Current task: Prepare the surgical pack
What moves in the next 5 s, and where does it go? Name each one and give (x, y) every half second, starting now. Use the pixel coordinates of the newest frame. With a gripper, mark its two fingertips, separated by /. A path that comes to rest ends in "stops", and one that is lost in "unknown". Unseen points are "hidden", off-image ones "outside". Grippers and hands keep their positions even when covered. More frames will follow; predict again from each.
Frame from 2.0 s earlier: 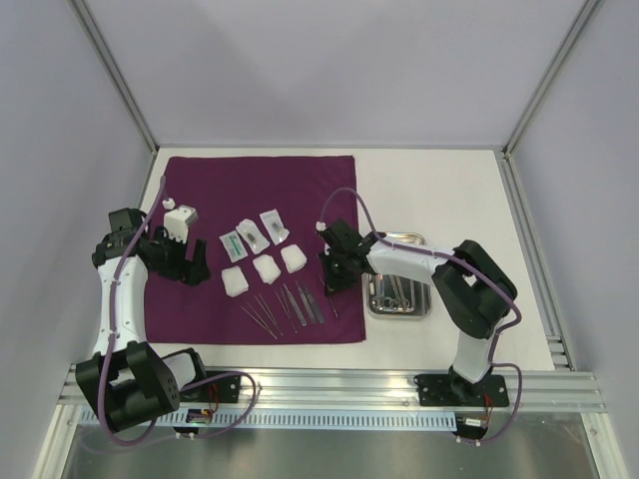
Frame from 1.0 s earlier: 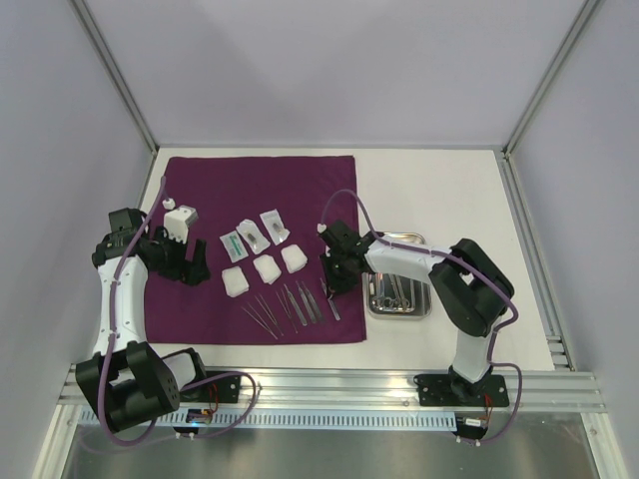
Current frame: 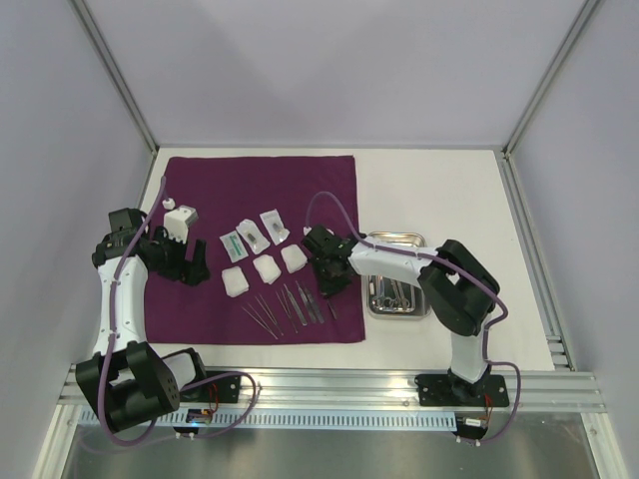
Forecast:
flat steel tweezers: (327, 298) (331, 296) (332, 295) (332, 295) (334, 291) (365, 282) (398, 287) stops
robot's right gripper: (327, 295)/(328, 294) (329, 293)/(330, 293) (330, 292)/(332, 292) (331, 293)/(331, 293) (332, 288)/(332, 288) (379, 257)/(379, 257) (392, 286)/(394, 287) (357, 265)/(368, 264) (313, 294)/(320, 291) (310, 297)/(316, 294) (312, 296)/(314, 295)

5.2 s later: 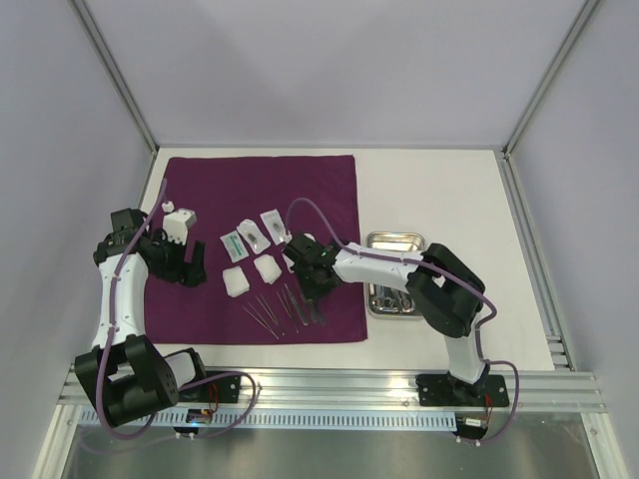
flat steel tweezers: (316, 303) (319, 301) (396, 281) (401, 289) stops
flat steel tweezers: (307, 302) (307, 302) (307, 302) (307, 302) (306, 302) (306, 301) (309, 300) (310, 300) (311, 300) (351, 275) (383, 276)
robot's left gripper: (180, 271)/(206, 279) (180, 271)/(206, 279) (179, 271)/(206, 279) (179, 271)/(206, 279) (179, 272)/(206, 279) (203, 271)/(225, 283) (215, 277)/(234, 289) (212, 276)/(232, 289) stops
robot's right gripper: (312, 299)/(313, 298) (315, 292)/(316, 292) (393, 266)/(394, 266) (392, 280)/(405, 279) (309, 279)/(319, 274) (302, 298)/(310, 294) (306, 297)/(306, 297) (307, 297)/(308, 297) (309, 298)/(309, 298) (332, 283)/(332, 283) (390, 281)/(390, 281)

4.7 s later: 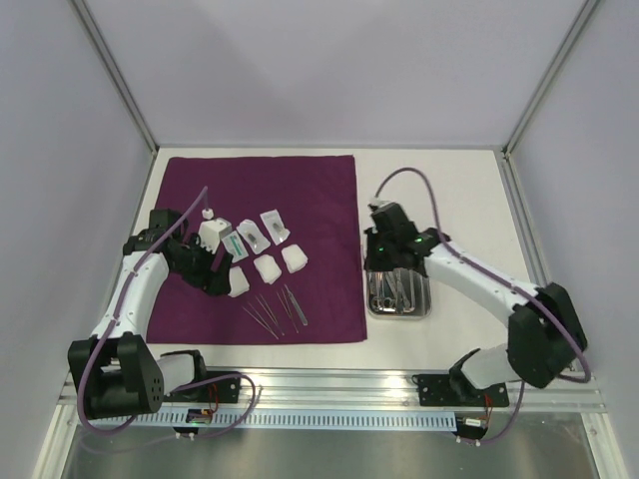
flat steel tweezers: (367, 264) (389, 281) (394, 287) (394, 287) hidden hidden (394, 287) stops
flat steel tweezers: (297, 305) (297, 305) (297, 305) (297, 305) (297, 305) (299, 304) (301, 304) (328, 283) (381, 282) (402, 288) (402, 289)
robot's left gripper: (210, 277)/(230, 290) (209, 277)/(230, 290) (209, 278)/(230, 291) (204, 275)/(226, 288) (202, 274)/(225, 287) (202, 274)/(225, 287) (202, 274)/(225, 287) (201, 274)/(224, 287) (201, 274)/(224, 287) (201, 274)/(224, 287) (195, 275)/(220, 287)
robot's right gripper: (365, 268)/(365, 268) (390, 281)/(390, 281) (395, 278)/(402, 279) (303, 284)/(310, 281) (294, 303)/(300, 299) (296, 302)/(296, 301) (300, 301)/(300, 301) (314, 287)/(315, 287) (399, 280)/(399, 280) (393, 278)/(407, 278) (289, 292)/(304, 284)

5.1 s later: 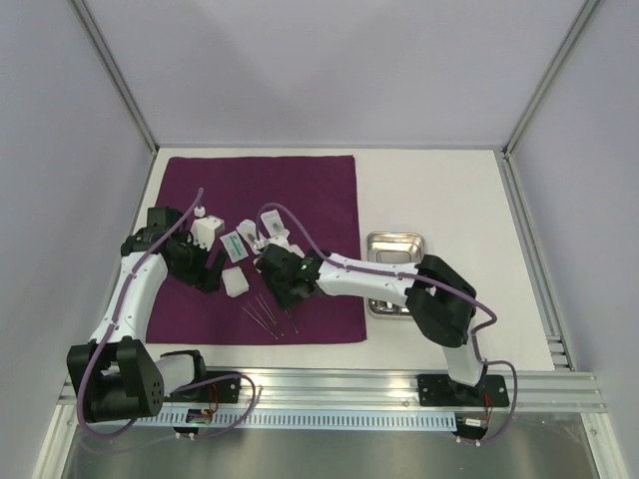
thin steel forceps: (288, 309) (288, 309) (295, 304) (405, 281) (409, 289) hidden hidden hidden hidden (409, 289) (409, 289)
thin steel forceps: (270, 313) (270, 313) (270, 313) (270, 313) (270, 313) (270, 313) (270, 313) (270, 313) (271, 313) (327, 274) (388, 278)
robot's left gripper: (194, 275)/(219, 287) (194, 275)/(219, 287) (194, 275)/(219, 287) (195, 274)/(220, 287) (195, 275)/(220, 287) (195, 275)/(220, 287) (169, 281)/(198, 291) (151, 291)/(182, 298) (158, 290)/(188, 297) (164, 288)/(193, 294) (168, 286)/(196, 293)
robot's right gripper: (283, 302)/(297, 294) (286, 310)/(292, 307) (295, 300)/(295, 300) (402, 275)/(402, 275) (413, 281)/(414, 281) (404, 270)/(414, 270) (289, 283)/(301, 277) (264, 311)/(270, 306) (269, 311)/(271, 310) (303, 279)/(303, 279) (408, 278)/(408, 278)

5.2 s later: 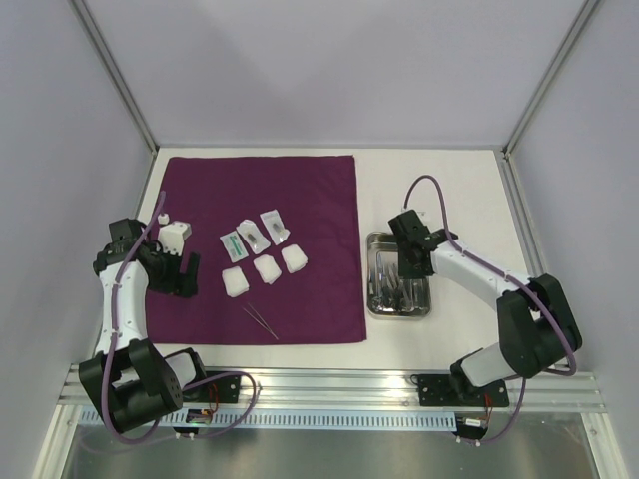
purple cloth: (257, 250) (257, 250) (257, 250) (257, 250) (257, 250) (263, 247) (277, 241) (276, 241) (275, 242) (274, 244) (272, 248)
green-printed packet: (234, 245) (234, 245) (234, 245) (234, 245) (234, 245) (245, 241) (267, 225) (270, 224) (270, 225) (270, 226) (266, 230)
crinkled white packet: (253, 236) (253, 236) (253, 236) (253, 236) (253, 235) (261, 230) (277, 219) (278, 222) (278, 223) stops
white gauze pad: (268, 268) (268, 268) (268, 268) (268, 268) (268, 268) hidden (297, 231) (297, 233) (299, 241) (301, 248) (301, 256)
thin steel forceps: (261, 320) (261, 320) (261, 320) (261, 320) (263, 318) (288, 293) (324, 272) (313, 292) (316, 297) (319, 302) (320, 308)
robot's left gripper: (168, 284)/(196, 291) (169, 285)/(197, 292) (170, 284)/(198, 291) (169, 283)/(198, 290) (169, 283)/(197, 289) (169, 283)/(197, 289) (178, 283)/(206, 292) (242, 304)/(250, 333) (246, 312)/(248, 320) (238, 314)/(238, 314) (205, 324)/(205, 324)
robot's right gripper: (410, 276)/(410, 276) (405, 279)/(410, 279) (336, 268)/(351, 263) (253, 324)/(264, 313) (262, 320)/(262, 320) (290, 280)/(290, 280) (310, 295)/(310, 295) (314, 290)/(314, 290) (320, 297)/(320, 297) (324, 300)/(324, 300) (321, 306)/(321, 306)

